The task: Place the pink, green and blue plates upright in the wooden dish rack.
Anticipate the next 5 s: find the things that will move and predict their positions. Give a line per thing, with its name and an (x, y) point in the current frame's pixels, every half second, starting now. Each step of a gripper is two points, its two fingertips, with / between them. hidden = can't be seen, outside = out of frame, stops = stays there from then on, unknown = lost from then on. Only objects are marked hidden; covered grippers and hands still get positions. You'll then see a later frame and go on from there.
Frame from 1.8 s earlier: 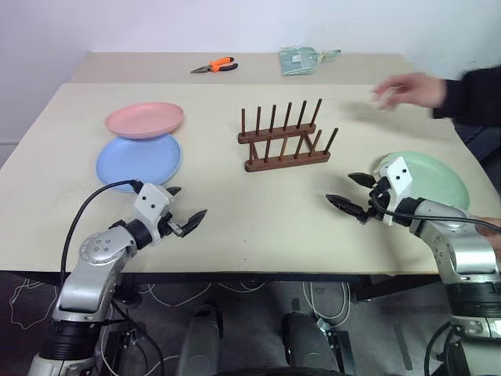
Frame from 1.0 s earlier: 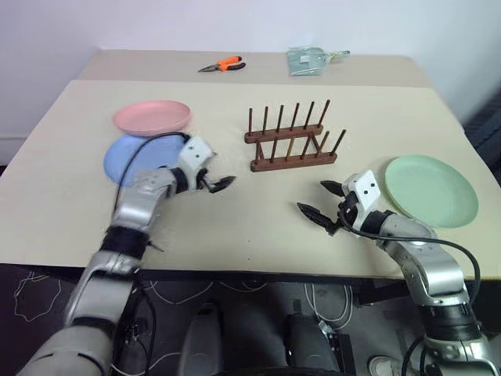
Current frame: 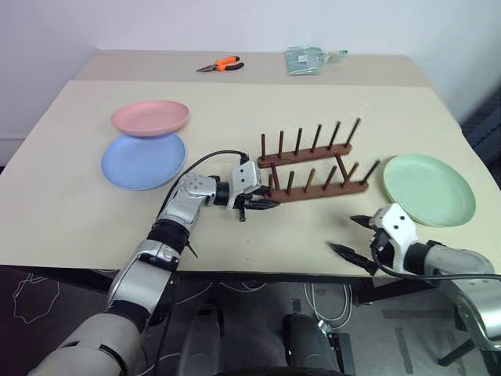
wooden dish rack: (315, 167) (309, 176) (310, 171) (308, 153) (303, 144) (306, 144) stops
pink plate: (149, 118) (149, 119) (152, 120) (151, 120) (147, 116) (150, 105) (152, 94) (198, 56) (291, 72) (318, 80) (362, 66)
left gripper: (274, 190)/(281, 204) (257, 211)/(259, 219) (266, 203)/(268, 206) (272, 178)/(276, 181) (239, 158)/(249, 168) (199, 141)/(206, 148) (159, 124)/(163, 129) (175, 91)/(181, 95) (244, 91)/(248, 95) (246, 56)/(251, 62) (261, 128)/(278, 152)
right gripper: (350, 217)/(328, 244) (352, 226)/(344, 237) (344, 211)/(342, 214) (334, 183)/(331, 186) (334, 170)/(319, 184) (332, 170)/(313, 188) (330, 171)/(306, 193) (337, 140)/(308, 171) (305, 112)/(295, 146) (307, 113)/(307, 127) (361, 78)/(357, 81)

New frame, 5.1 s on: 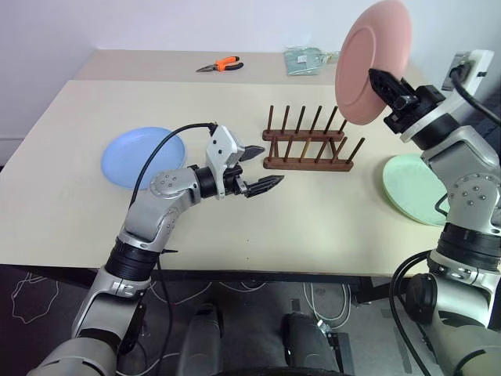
pink plate: (373, 62) (365, 82) (356, 103) (351, 115) (351, 115) (351, 115) (358, 116) (358, 116) (353, 114) (367, 117) (366, 117)
green plate: (428, 190) (426, 188) (423, 187) (414, 172) (376, 109) (338, 46) (319, 67) (323, 102) (317, 111) (329, 114) (326, 114)
blue plate: (143, 158) (141, 159) (140, 161) (138, 161) (138, 161) (139, 161) (144, 159) (144, 158) (138, 161) (148, 156) (166, 146)
left gripper: (265, 149)/(285, 176) (271, 158)/(289, 187) (277, 168)/(294, 199) (279, 175)/(295, 207) (257, 168)/(275, 196) (235, 160)/(255, 185) (228, 161)/(248, 186) (230, 163)/(252, 190) (166, 141)/(200, 148) (120, 153)/(127, 161) (132, 158)/(137, 163)
right gripper: (373, 69)/(369, 70) (399, 104)/(381, 108) (425, 138)/(393, 146) (410, 168)/(378, 183) (384, 92)/(364, 101) (358, 15)/(350, 18) (322, 44)/(317, 45) (320, 62)/(314, 63) (386, 13)/(340, 26) (268, 114)/(249, 161) (268, 127)/(248, 170)

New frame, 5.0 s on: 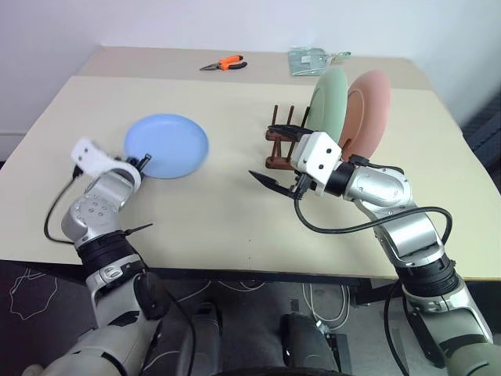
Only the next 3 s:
pink plate: (366, 117) (361, 115) (361, 115) (361, 115) (355, 114) stops
green plate: (326, 114) (323, 113) (322, 113) (322, 113) (317, 112) stops
blue plate: (166, 146) (242, 97) (247, 91) (297, 55) (283, 92) (281, 111) (279, 110)
left gripper: (132, 158)/(137, 163) (196, 95)/(200, 100) (133, 0)/(141, 2) (186, 150)/(213, 166) (204, 159)/(229, 178) (209, 162)/(233, 181) (180, 178)/(202, 197)
right gripper: (268, 127)/(248, 170) (248, 131)/(243, 160) (244, 138)/(247, 146) (290, 63)/(284, 64) (279, 96)/(273, 96) (301, 68)/(273, 85) (376, 154)/(350, 178)

